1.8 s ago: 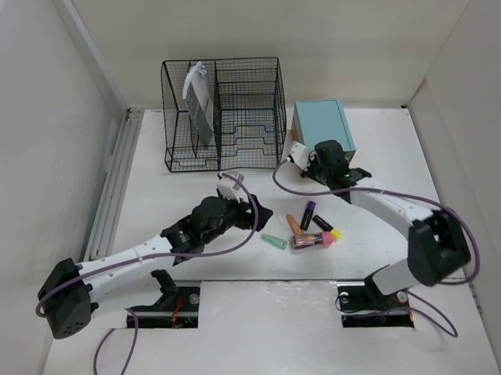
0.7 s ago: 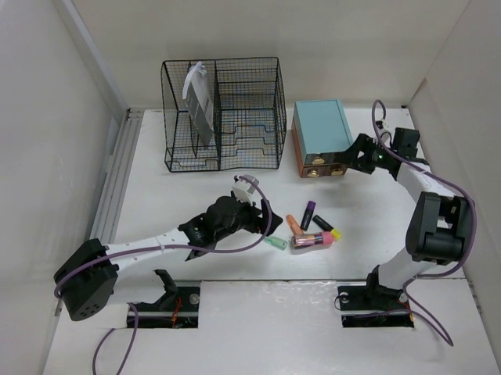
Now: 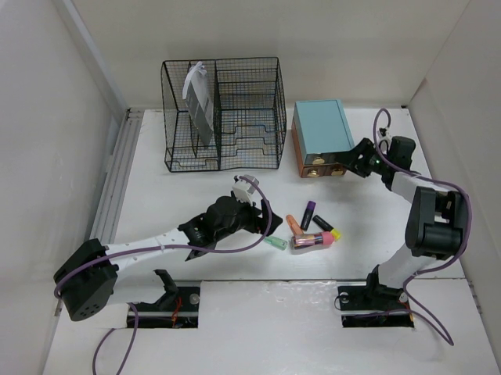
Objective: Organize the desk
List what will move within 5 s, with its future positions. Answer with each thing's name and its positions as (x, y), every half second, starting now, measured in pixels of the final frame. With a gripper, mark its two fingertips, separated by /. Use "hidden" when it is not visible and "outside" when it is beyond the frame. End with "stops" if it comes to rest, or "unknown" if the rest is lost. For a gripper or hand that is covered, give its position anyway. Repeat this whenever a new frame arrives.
clear pen tube with pink cap: (312, 240) (312, 240) (312, 240) (312, 240) (312, 240) hidden hidden (330, 218) (321, 188) (327, 165) (337, 155)
robot's left gripper: (262, 211)/(282, 219) (262, 211)/(282, 220) (263, 209)/(283, 218) (271, 209)/(291, 220) (295, 218)/(311, 235) (313, 232)/(319, 247) (318, 237)/(322, 249) (322, 225)/(327, 237) (321, 185)/(330, 195) (322, 165)/(331, 173) (336, 157)/(345, 165)
robot's right gripper: (336, 159)/(343, 164) (337, 161)/(342, 165) (341, 183)/(347, 186) (334, 197)/(345, 201) (341, 186)/(344, 181) (345, 167)/(347, 162) (348, 166)/(350, 159) (355, 167)/(358, 158) (361, 164)/(377, 148) (361, 134)/(371, 132) (353, 138)/(359, 135)

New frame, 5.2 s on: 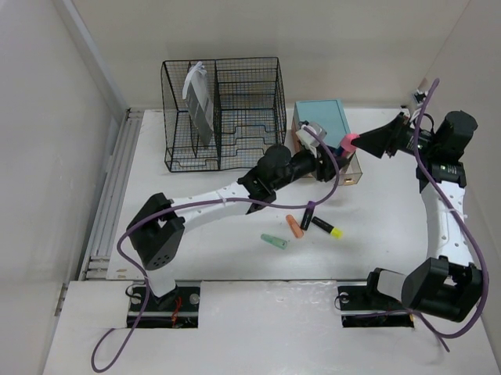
clear pen tube with pink cap: (341, 151) (347, 145) (348, 145) hidden hidden hidden hidden hidden (337, 163) stops
robot's left gripper: (339, 151)/(348, 159) (345, 145)/(354, 154) (347, 145)/(356, 153) (330, 147)/(349, 164) (275, 161)/(297, 180) (254, 181)/(275, 197) (254, 187)/(275, 202) stops
robot's right gripper: (352, 139)/(357, 135) (341, 145)/(345, 140) (343, 142)/(348, 138) (344, 142)/(349, 136) (338, 137)/(345, 126) (342, 162)/(343, 148) (335, 168)/(333, 154) (334, 162)/(330, 149) (335, 174)/(330, 162) (338, 175)/(333, 163) (339, 173)/(332, 157)

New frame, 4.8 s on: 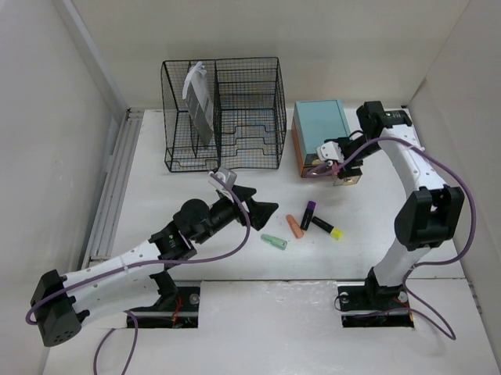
robot's left gripper: (256, 189)/(277, 204) (255, 189)/(277, 203) (253, 189)/(275, 203) (252, 190)/(273, 204) (251, 192)/(272, 207) (267, 199)/(280, 208) (305, 192)/(319, 195) (305, 187)/(318, 182) (306, 178)/(315, 169) (311, 176)/(317, 169) (318, 178)/(321, 174)
robot's right gripper: (338, 177)/(330, 158) (338, 163)/(338, 163) (335, 175)/(335, 175) (342, 189)/(342, 189) (334, 162)/(334, 162) (329, 164)/(332, 156) (366, 124)/(366, 124) (356, 130)/(357, 130) (359, 129)/(360, 129) stops

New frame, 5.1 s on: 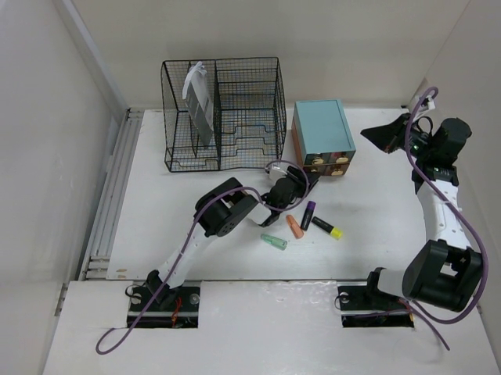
clear drawer with gold handle: (314, 170) (314, 170) (314, 170) (314, 170) (314, 170) (314, 170) (314, 170) (315, 173) (315, 180) stops
robot's left gripper: (317, 179)/(320, 173) (314, 178)/(318, 171) (313, 177)/(316, 172) (313, 175)/(316, 171) (311, 176)/(315, 170) (312, 174)/(315, 170) (312, 174)/(316, 170) (314, 181)/(317, 177) (317, 195)/(320, 192) (316, 200)/(325, 192) (308, 203)/(316, 201)
robot's right gripper: (362, 130)/(363, 130) (362, 129)/(363, 129) (362, 130)/(362, 129) (361, 131)/(362, 130) (362, 130)/(363, 130) (363, 130)/(364, 130) (363, 130)/(364, 130) (362, 132)/(363, 131) (363, 131)/(363, 131) (363, 131)/(363, 131) (357, 143)/(361, 136)

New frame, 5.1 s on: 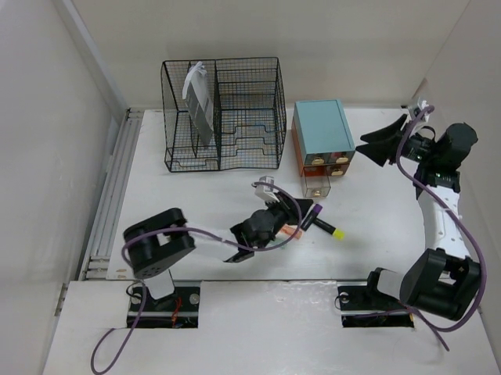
orange highlighter: (290, 230) (289, 230) (289, 230) (289, 230) (289, 230) (289, 230) (289, 230) (290, 229) (298, 209) (312, 172) (314, 173)
robot's left gripper: (309, 200)/(312, 199) (254, 207)/(270, 211) (254, 223)/(258, 225) (247, 228)/(254, 232) (232, 223)/(239, 227) stops
robot's right gripper: (356, 146)/(361, 136) (327, 143)/(335, 128) (284, 181)/(285, 173) (292, 221)/(292, 215) (289, 236)/(289, 226) (281, 232)/(281, 221) (282, 233)/(282, 223) (282, 231)/(283, 226) (279, 200)/(280, 194) (308, 163)/(310, 157) (310, 173)/(310, 168)

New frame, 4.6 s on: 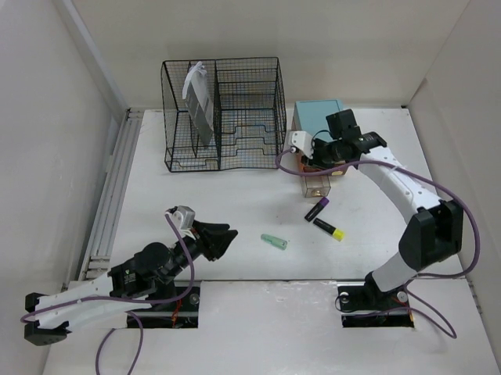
orange highlighter: (313, 167) (314, 175) (315, 183) hidden hidden (315, 184) stops
robot's right gripper: (310, 166)/(311, 160) (309, 176)/(309, 170) (309, 180)/(309, 172) (277, 237)/(275, 230) (271, 246)/(272, 237) (265, 242)/(268, 233) (263, 238)/(266, 232) (262, 235)/(266, 225) (263, 235)/(267, 226) (269, 241)/(272, 232) (271, 242)/(273, 236)

